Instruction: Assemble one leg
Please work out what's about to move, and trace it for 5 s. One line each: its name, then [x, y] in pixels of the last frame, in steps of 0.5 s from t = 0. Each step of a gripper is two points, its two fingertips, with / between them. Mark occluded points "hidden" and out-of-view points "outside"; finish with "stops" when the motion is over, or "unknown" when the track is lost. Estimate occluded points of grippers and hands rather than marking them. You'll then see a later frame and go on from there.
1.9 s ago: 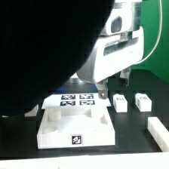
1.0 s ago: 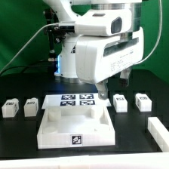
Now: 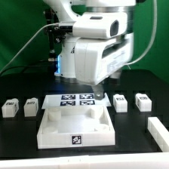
white square tabletop: [76, 126] [76, 126] [76, 126] [76, 126] [77, 127] [79, 128] [83, 130] [87, 131] [123, 137] [125, 140] [125, 140]
gripper: [100, 98]/[111, 87] [90, 96]/[84, 88] [86, 100]/[81, 92] [80, 116]/[77, 107] [78, 118]/[76, 111] [77, 115]/[77, 114] [77, 115]/[77, 114] [83, 117]/[82, 116] [114, 123]/[114, 122] [115, 126]/[115, 125] [115, 127]/[114, 125]

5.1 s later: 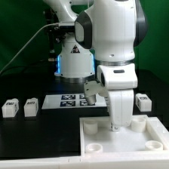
gripper: [115, 127]/[114, 125] [117, 133]/[112, 120] [117, 133]/[112, 120] [115, 123]/[112, 111] [123, 102]/[133, 94] [143, 100]/[165, 95] [143, 100]/[164, 95] [136, 99]/[159, 95] [135, 95]/[158, 93] [136, 96]/[159, 94] [134, 100]/[156, 99]

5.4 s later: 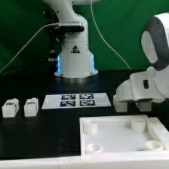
white table leg with markers: [143, 102] [144, 102] [144, 102] [146, 93] [144, 73] [147, 66] [147, 68] [163, 69] [159, 84] [155, 99] [154, 113]
gripper: [135, 102]/[156, 101] [139, 102]/[151, 101] [140, 102]/[150, 101] [143, 97]/[153, 96] [140, 72]/[151, 70] [139, 62]/[152, 60] [139, 63]/[152, 61] [154, 63]/[167, 61] [154, 65]/[167, 62] [144, 95]/[159, 92] [145, 108]/[159, 106]

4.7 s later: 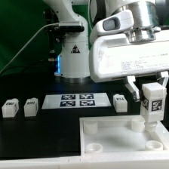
white table leg with markers: [153, 105] [154, 119] [157, 126] [156, 129] stops
gripper: [144, 100]/[158, 98] [144, 112]/[159, 110] [147, 120]/[161, 118] [146, 125]/[161, 122] [141, 126]/[165, 122] [137, 126]/[167, 121] [137, 127]/[167, 121] [142, 109]/outside [142, 110]/outside [136, 115]/[167, 109] [142, 120]/outside

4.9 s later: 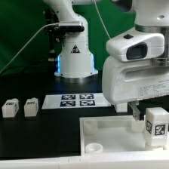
gripper: [143, 119]/outside [145, 119]/outside [150, 118]/[165, 115] [147, 119]/[164, 120] [149, 117]/[163, 121] [159, 117]/[163, 123] [151, 115]/outside [143, 118]/outside [140, 121]/outside [149, 119]/[166, 121] [148, 119]/[157, 124]

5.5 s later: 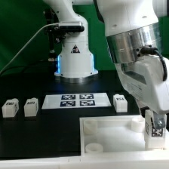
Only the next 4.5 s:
gripper: [148, 118]/[158, 126] [142, 121]/outside [141, 121]/outside [146, 122]/outside [149, 121]/[164, 124] [156, 121]/[161, 127] [153, 118]/[166, 131] [142, 123]/outside [138, 126]/outside [149, 125]/[166, 126]

